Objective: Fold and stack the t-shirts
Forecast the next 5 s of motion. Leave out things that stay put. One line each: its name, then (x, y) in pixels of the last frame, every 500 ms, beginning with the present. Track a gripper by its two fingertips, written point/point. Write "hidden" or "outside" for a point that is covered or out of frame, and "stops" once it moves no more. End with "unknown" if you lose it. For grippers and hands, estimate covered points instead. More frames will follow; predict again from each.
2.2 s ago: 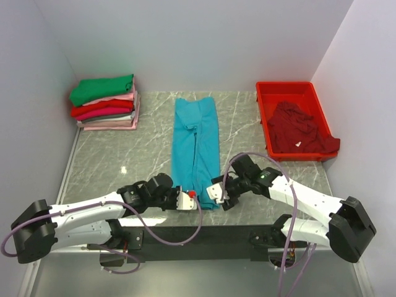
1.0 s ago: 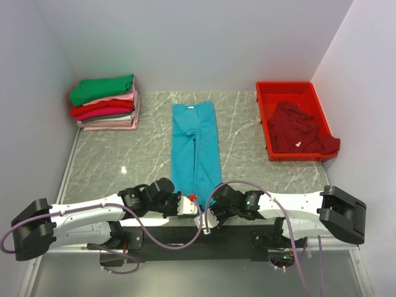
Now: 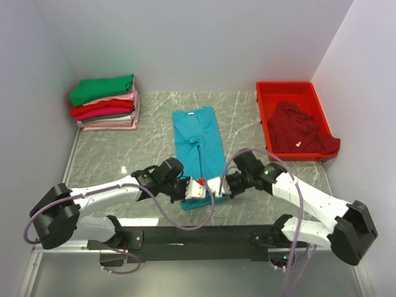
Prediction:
teal t-shirt: (200, 158) (200, 151) (199, 145) (199, 145) (199, 145) (199, 145) (199, 144) (197, 141) (199, 149) (201, 158) (197, 148)
robot's left gripper: (192, 197)/(192, 197) (187, 161)/(187, 161) (184, 147)/(184, 147) (183, 142)/(184, 145) (172, 114)/(179, 128) (183, 176)/(182, 192) (182, 167)/(183, 181) (184, 171)/(185, 173) (186, 186)/(186, 186) (187, 185)/(187, 185) (175, 141)/(175, 141)
robot's right gripper: (222, 190)/(222, 190) (216, 159)/(216, 159) (210, 145)/(210, 145) (210, 143)/(210, 139) (218, 137)/(219, 127) (222, 185)/(219, 173) (222, 180)/(219, 168) (219, 170)/(218, 168) (223, 177)/(223, 177) (227, 178)/(227, 178) (210, 132)/(210, 132)

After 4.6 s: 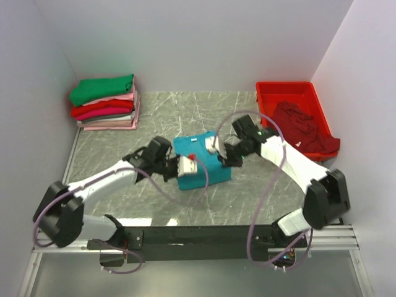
teal t-shirt: (202, 160) (197, 146) (197, 139) (196, 134) (197, 133) (197, 133) (197, 133) (197, 133) (198, 134) (198, 136) (196, 141)
robot's left gripper: (184, 174)/(184, 174) (176, 138)/(176, 138) (182, 118)/(182, 118) (179, 123)/(179, 123) (161, 104)/(175, 113) (166, 137)/(172, 136) (167, 145)/(172, 143) (173, 142)/(173, 142) (176, 146)/(176, 146) (179, 147)/(179, 147) (181, 158)/(181, 158)
robot's right gripper: (222, 167)/(222, 167) (211, 128)/(211, 128) (215, 120)/(215, 120) (213, 118)/(213, 118) (213, 115)/(223, 108) (212, 128)/(220, 123) (212, 133)/(221, 130) (214, 134)/(223, 132) (215, 139)/(224, 138) (219, 141)/(219, 141) (216, 145)/(216, 145)

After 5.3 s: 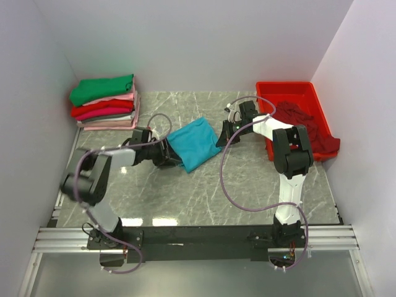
teal t-shirt: (194, 145) (193, 145) (193, 145) (186, 139) (178, 132) (163, 119) (153, 103) (145, 82) (133, 69) (123, 60) (115, 57)
robot's left gripper: (175, 164)/(181, 160) (162, 170)/(173, 157) (173, 157)/(179, 145) (179, 146)/(179, 146) (167, 126)/(167, 126) (154, 108)/(154, 108) (146, 90)/(146, 90) (139, 66)/(139, 66) (127, 61)/(127, 61) (119, 51)/(119, 51) (108, 46)/(108, 46)
robot's right gripper: (217, 146)/(217, 146) (218, 147)/(218, 147) (217, 148)/(218, 148) (217, 148)/(218, 148) (217, 140)/(226, 137) (219, 139)/(228, 135) stops

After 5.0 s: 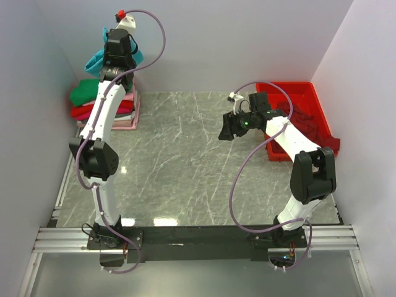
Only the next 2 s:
teal t-shirt: (114, 57) (111, 64) (108, 75) (105, 82) (105, 82)
robot's left gripper: (107, 46)/(107, 46) (103, 50)/(103, 50) (95, 60)/(95, 60) (69, 66)/(89, 58) (71, 85)/(91, 76)
robot's right gripper: (219, 138)/(227, 133) (219, 138)/(227, 133) (219, 138)/(228, 133) (221, 138)/(230, 133) (243, 124)/(260, 115)

